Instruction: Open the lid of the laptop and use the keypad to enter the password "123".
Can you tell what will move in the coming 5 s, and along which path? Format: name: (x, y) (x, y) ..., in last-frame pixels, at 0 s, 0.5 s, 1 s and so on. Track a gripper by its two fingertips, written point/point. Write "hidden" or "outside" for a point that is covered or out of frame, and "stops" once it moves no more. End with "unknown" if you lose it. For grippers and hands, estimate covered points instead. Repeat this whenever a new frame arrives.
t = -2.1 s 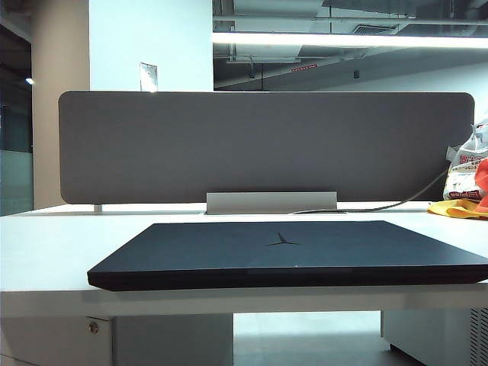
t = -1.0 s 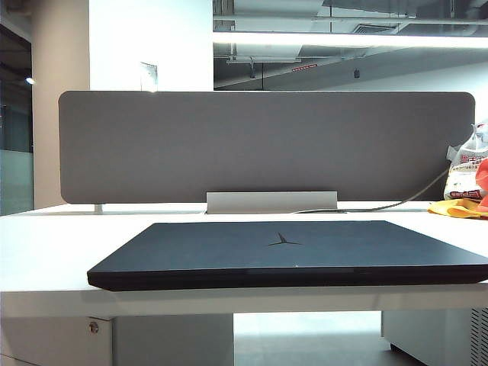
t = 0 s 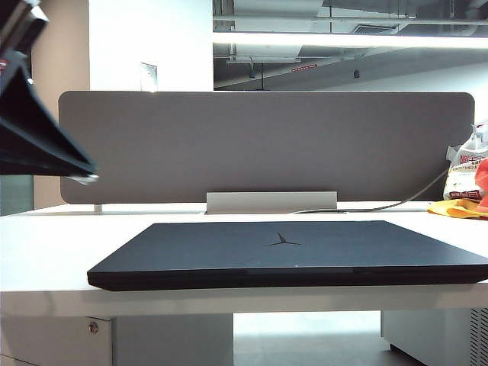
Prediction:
robot's left gripper: (87, 166)/(88, 165) (111, 176)/(111, 175) (116, 186)/(117, 186) (168, 236)/(186, 210) (220, 246)/(245, 209) (256, 261)/(293, 203) (307, 299)/(335, 236) (338, 283)/(359, 230) (319, 299)/(344, 253) (316, 294)/(334, 265) (328, 275)/(336, 265)
robot's right gripper: outside (474, 51)/(474, 51) (429, 100)/(429, 100) (416, 157)/(416, 157) (410, 152)/(410, 152) (407, 179)/(407, 179) (402, 181)/(402, 181) (410, 205)/(410, 205) outside outside outside

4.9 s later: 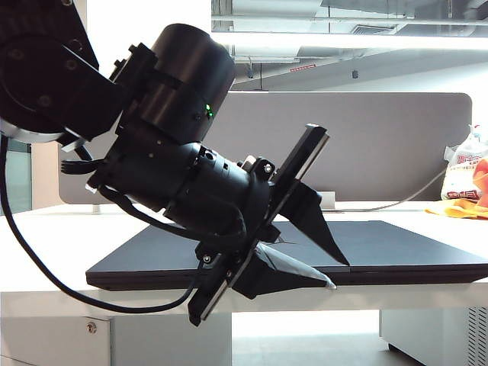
black laptop: (285, 256) (284, 255) (284, 255) (284, 255) (284, 255) (284, 255) (283, 253) (281, 237) (280, 212) (279, 201) (280, 203)
robot's left gripper: (329, 275)/(341, 259) (314, 240)/(316, 238) (331, 249)/(337, 243) (314, 269)/(342, 227) (306, 280)/(330, 240) (316, 267)/(325, 253) (314, 219)/(320, 212) (295, 188)/(297, 186) (298, 148)/(298, 148) (272, 131)/(272, 131) (298, 193)/(298, 193)

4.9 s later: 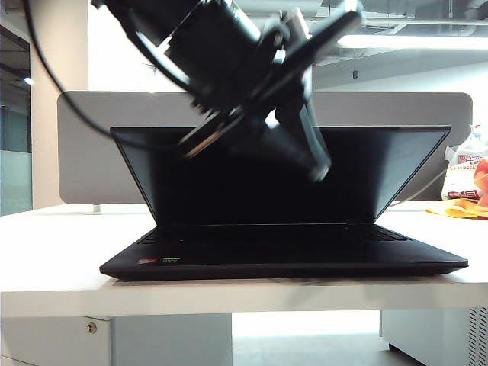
black laptop: (280, 204) (280, 203) (280, 199) (278, 192) (276, 183) stops
robot's left gripper: (320, 164)/(320, 163) (258, 205)/(259, 205) (238, 196)/(239, 195) (233, 182)/(234, 182) (219, 139)/(219, 139) (231, 116)/(231, 116) (228, 112)/(228, 112) (220, 69)/(221, 69) (127, 29)/(127, 29) (90, 16)/(90, 16) (93, 12)/(93, 12)
robot's right gripper: outside (406, 185)/(406, 185) outside outside outside outside outside outside (399, 124)/(399, 124) (373, 194)/(373, 194) (365, 234)/(365, 234)

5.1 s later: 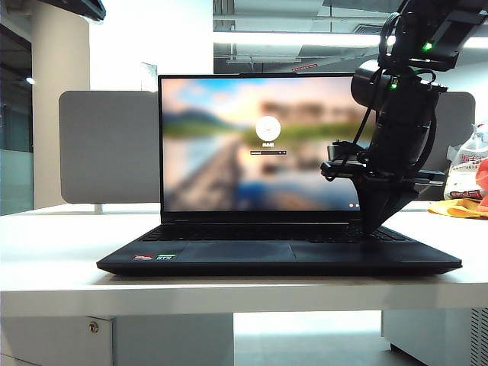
robot's left gripper: (93, 12)/(93, 12) (94, 8)/(95, 8) (94, 8)/(95, 8) (94, 8)/(95, 8) (94, 8)/(95, 8) (94, 8)/(95, 8) (94, 8)/(95, 8) (94, 8)/(95, 8) (94, 8)/(95, 8) (94, 8)/(95, 7) outside
robot's right gripper: (365, 238)/(365, 238) (350, 240)/(350, 240) (347, 185)/(347, 185) (355, 217)/(355, 217) (359, 231)/(359, 231) (360, 227)/(360, 227) (368, 239)/(368, 239) (375, 225)/(375, 225) (381, 232)/(381, 232) (379, 241)/(379, 241) (384, 104)/(384, 104)

